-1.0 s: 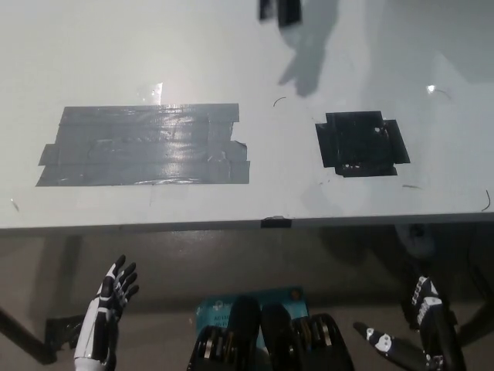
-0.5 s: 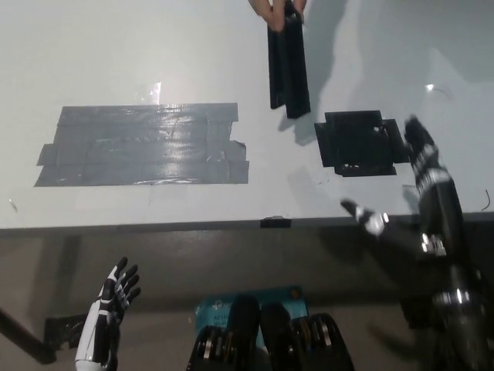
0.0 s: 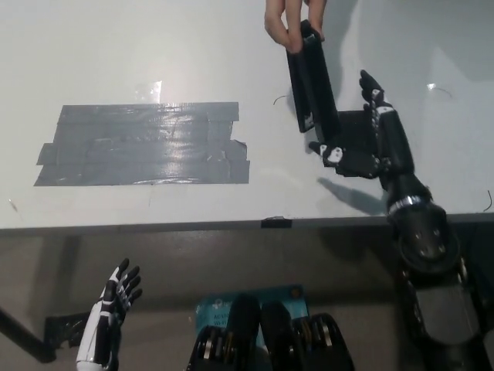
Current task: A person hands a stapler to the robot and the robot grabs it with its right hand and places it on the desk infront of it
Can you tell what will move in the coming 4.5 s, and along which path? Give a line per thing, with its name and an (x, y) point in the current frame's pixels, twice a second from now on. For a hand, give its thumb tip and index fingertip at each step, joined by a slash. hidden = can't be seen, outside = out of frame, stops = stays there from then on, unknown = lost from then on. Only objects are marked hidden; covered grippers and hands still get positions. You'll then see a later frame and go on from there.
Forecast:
black stapler: (313, 83) (327, 81) (333, 91) (346, 92) (329, 86) (306, 136) (289, 173) (284, 186) stops
left robot hand: (111, 281)/(127, 260) (113, 279)/(128, 258) (114, 278)/(129, 255) (113, 272)/(128, 250) (114, 268)/(129, 244) (116, 263)/(131, 241) (117, 262)/(133, 240) (119, 263)/(134, 240) (120, 263)/(135, 240) (123, 264)/(138, 241)
right robot hand: (310, 145)/(363, 71) (289, 106)/(338, 33) (301, 96)/(341, 62) (320, 92)/(350, 58) (302, 86)/(327, 43) (283, 140)/(295, 97) (277, 174)/(276, 119) (274, 139)/(279, 62) (334, 9)/(346, 4) (363, 177)/(415, 42)
human hand: (320, 39)/(296, 52) (334, 37)/(309, 53) (337, 46)/(313, 61) (340, 38)/(306, 57) outside outside outside outside outside outside

